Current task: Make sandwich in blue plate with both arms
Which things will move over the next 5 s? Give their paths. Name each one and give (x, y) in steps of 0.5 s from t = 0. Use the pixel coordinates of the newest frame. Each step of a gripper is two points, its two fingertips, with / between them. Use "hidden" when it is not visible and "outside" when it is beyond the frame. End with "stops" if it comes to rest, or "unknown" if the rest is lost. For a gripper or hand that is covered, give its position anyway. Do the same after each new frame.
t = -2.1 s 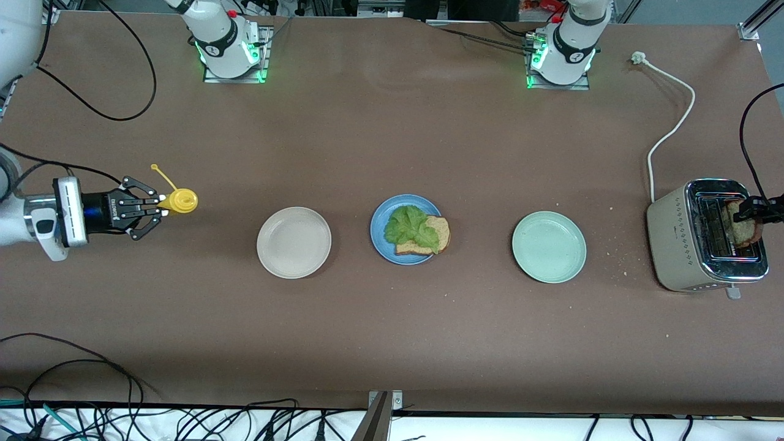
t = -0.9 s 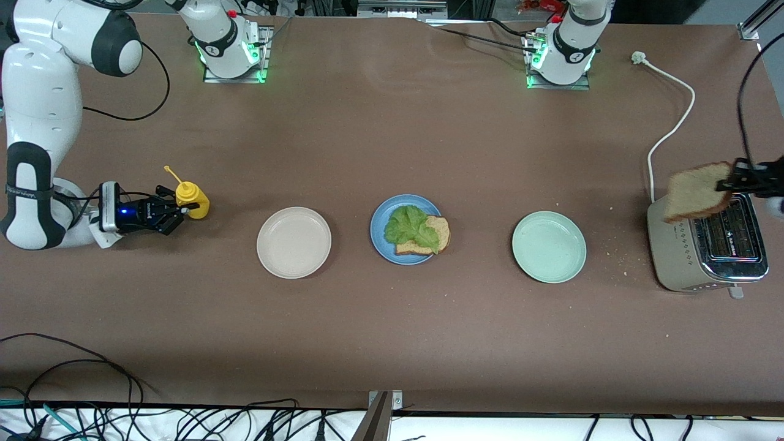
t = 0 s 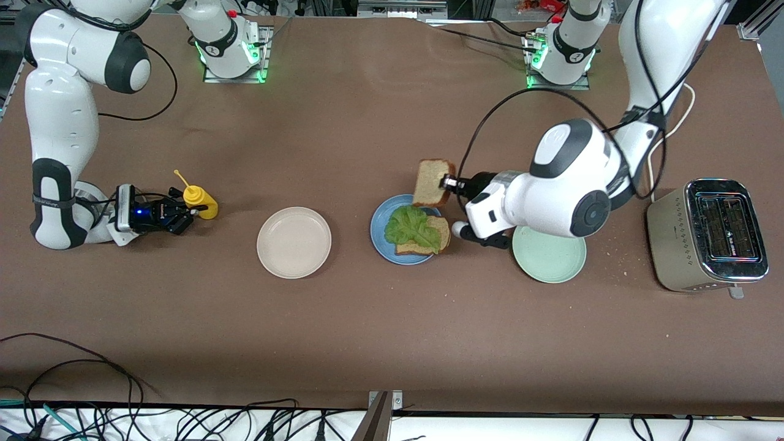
brown bread slice: (434, 183) (402, 209) (405, 221) (412, 224) stops
robot's left gripper: (443, 182)/(446, 183) (407, 208)/(410, 208) (414, 220)/(417, 221) (425, 225)/(439, 231) (459, 229)/(483, 243) (525, 241)/(558, 258) (614, 236)/(661, 251) (634, 197)/(684, 207) (639, 190)/(688, 198) (639, 178)/(689, 187) (641, 168)/(692, 177)
robot's right gripper: (206, 205)/(206, 202) (206, 205)/(206, 203) (206, 207)/(206, 204) (206, 207)/(206, 204) (206, 210)/(206, 201) (205, 216)/(204, 196) (194, 223)/(192, 196) (163, 230)/(161, 201) (126, 232)/(121, 197) (75, 214)/(77, 176) (68, 188)/(98, 160)

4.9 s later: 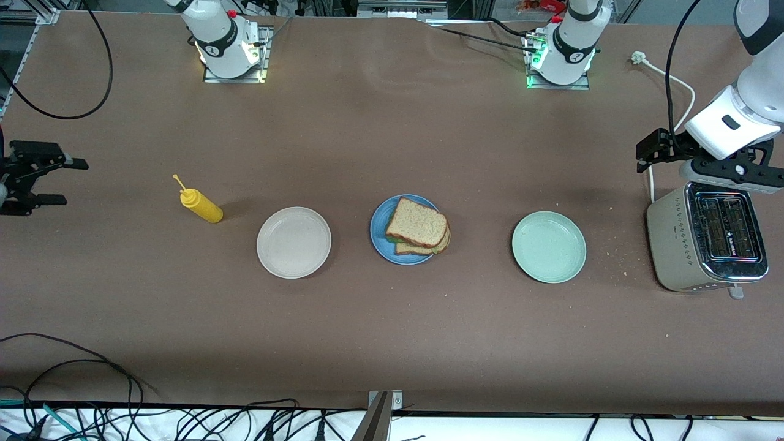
robot's right gripper: (67, 199)/(87, 166) (85, 185)/(130, 168) (112, 200)/(158, 191) (132, 192)/(178, 185) (133, 189)/(179, 187) (140, 186)/(184, 184) stops

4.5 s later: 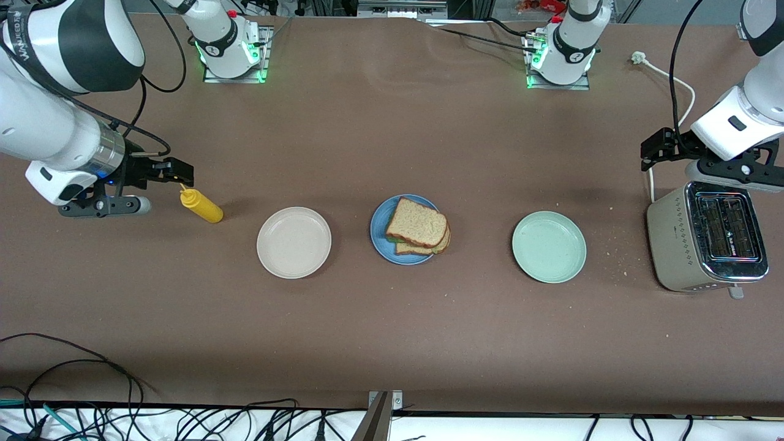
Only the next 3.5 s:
robot's right gripper: (145, 185)/(189, 183) (145, 185)/(189, 183) (144, 184)/(188, 182) (124, 184)/(167, 185) stops

